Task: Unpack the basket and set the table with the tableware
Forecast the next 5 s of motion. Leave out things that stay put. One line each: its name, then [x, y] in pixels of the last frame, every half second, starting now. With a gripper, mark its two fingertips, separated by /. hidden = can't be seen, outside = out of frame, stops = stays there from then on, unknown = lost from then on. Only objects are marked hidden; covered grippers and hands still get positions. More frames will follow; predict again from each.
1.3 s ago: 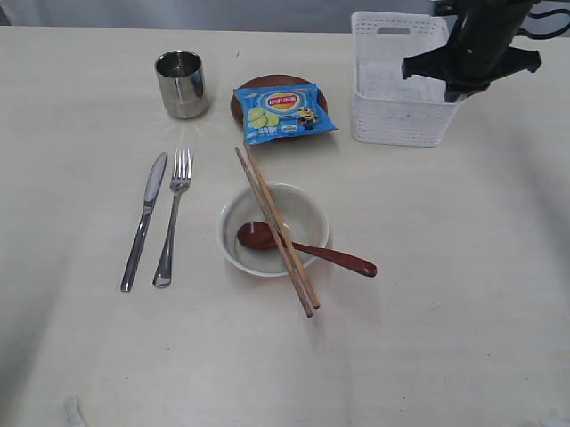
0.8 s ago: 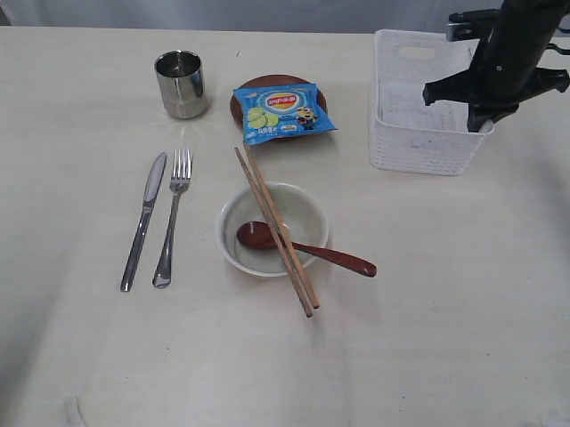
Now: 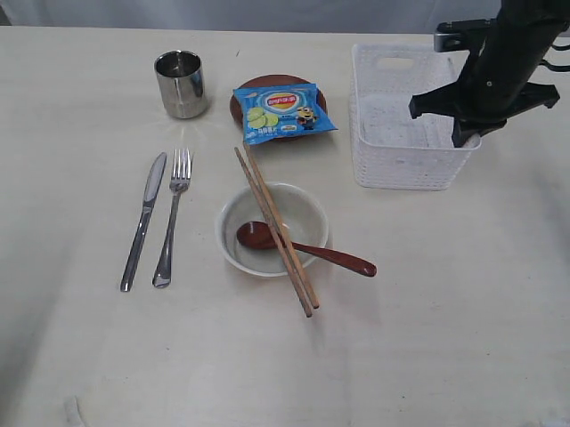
robot's right gripper: [453, 149]/[457, 149] [453, 81]/[494, 77] [517, 18]/[517, 18] outside outside outside outside outside stops

